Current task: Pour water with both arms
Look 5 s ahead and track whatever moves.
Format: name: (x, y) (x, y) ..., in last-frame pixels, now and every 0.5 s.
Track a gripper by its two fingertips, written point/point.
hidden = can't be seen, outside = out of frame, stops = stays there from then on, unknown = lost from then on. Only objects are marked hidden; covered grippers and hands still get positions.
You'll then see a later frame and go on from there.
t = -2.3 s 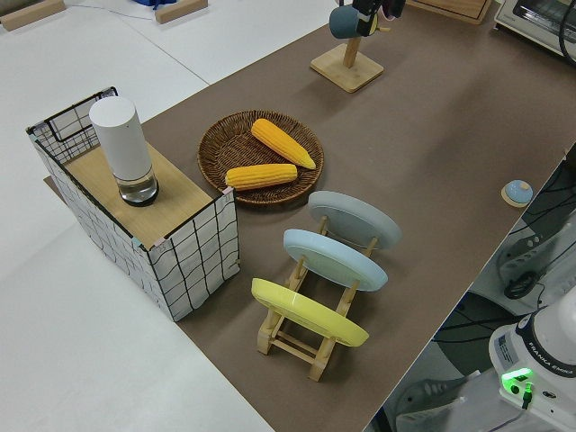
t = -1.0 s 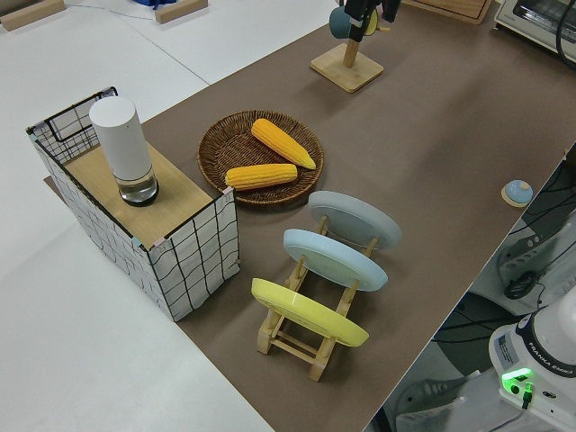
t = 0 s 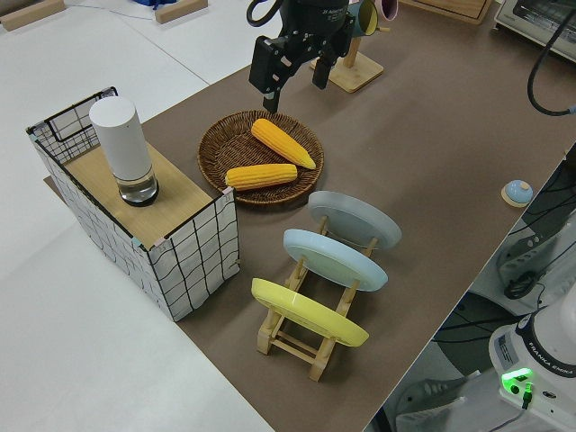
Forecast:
robot's left gripper: (317, 86)/(272, 109) (290, 110)/(242, 134) (258, 129)/(207, 159) (204, 131)/(152, 164) (171, 135)/(120, 167) (161, 144)/(112, 176) (153, 143)/(104, 174) (152, 145)/(104, 175) (152, 140)/(105, 171) (150, 140)/(104, 171) (147, 144)/(105, 172)
robot's right gripper: outside outside outside outside/(398, 8) outside/(393, 11) outside/(391, 7) outside/(390, 5) outside/(388, 3) outside/(387, 0) stops

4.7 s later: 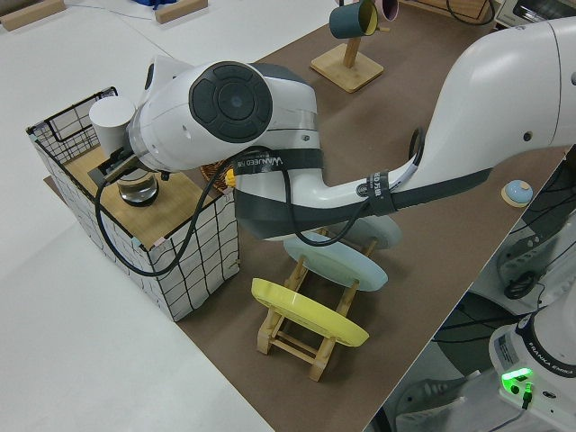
clear water bottle with white sleeve: (125, 151) (125, 151) (124, 151) (124, 151) (124, 151) (124, 150) (124, 147) (123, 144) (123, 135) (123, 125) (123, 114)
pink mug: (384, 5) (385, 5) (386, 4) (387, 3) (388, 2) (388, 2) (388, 1) (389, 1) (391, 1) stops
robot's left gripper: (149, 141)/(104, 171) (147, 146)/(106, 174) (140, 151)/(109, 172) (140, 151)/(109, 172) (140, 151)/(109, 172) (140, 151)/(109, 172) (140, 150)/(109, 171) (139, 144)/(107, 165) (138, 137)/(106, 159) (141, 125)/(108, 147) (144, 119)/(110, 141)

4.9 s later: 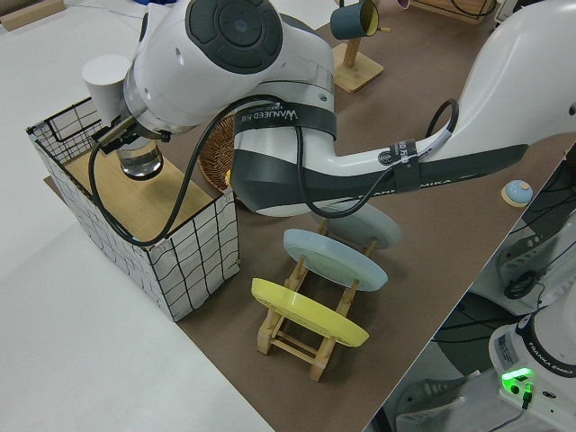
clear water bottle with white sleeve: (122, 118) (126, 103) (140, 89) (168, 74) (196, 59) (224, 58) (253, 72) (286, 84) (322, 91) (349, 89) (358, 91)
pink mug: (395, 0) (397, 0) (398, 0) hidden hidden hidden hidden hidden (424, 74) (404, 92) (396, 109)
robot's left gripper: (142, 120)/(109, 142) (146, 108)/(112, 130) (153, 94)/(119, 117) (170, 56)/(135, 79) (203, 42)/(172, 64) (243, 64)/(215, 86) (274, 83)/(250, 106) (301, 91)/(277, 112) (334, 95)/(312, 115) (362, 93)/(342, 111) (376, 88)/(356, 106)
robot's right gripper: outside outside outside outside outside outside/(468, 1) (470, 19)/(469, 19) (464, 42)/(463, 42) (441, 66)/(439, 66) (420, 89)/(418, 89) (411, 107)/(410, 106)

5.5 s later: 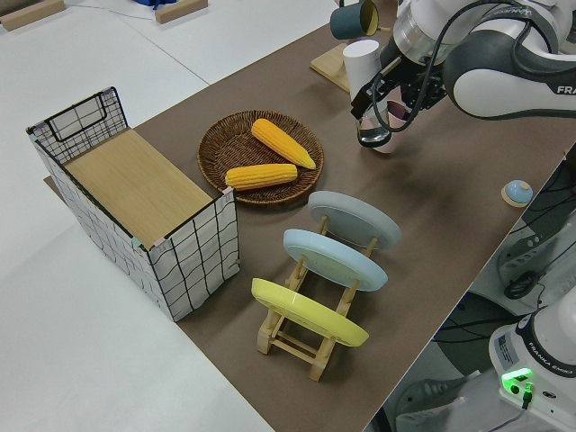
clear water bottle with white sleeve: (367, 94) (370, 93) (374, 93) (378, 94) (385, 101) (394, 108) (408, 113) (422, 118) (431, 122) (431, 126) (432, 131)
robot's left gripper: (376, 98)/(356, 115) (380, 98)/(361, 114) (383, 97)/(364, 113) (384, 98)/(366, 114) (391, 108)/(372, 123) (403, 114)/(384, 127) (425, 118)/(406, 130) (437, 118)/(418, 130) (435, 132)/(417, 143) (440, 131)/(421, 143) (441, 136)/(422, 147)
robot's right gripper: (406, 122)/(404, 122) (404, 123)/(402, 123) (403, 121)/(395, 119) (414, 119)/(389, 114) (422, 99)/(396, 97) (447, 40)/(430, 47) outside outside outside outside outside

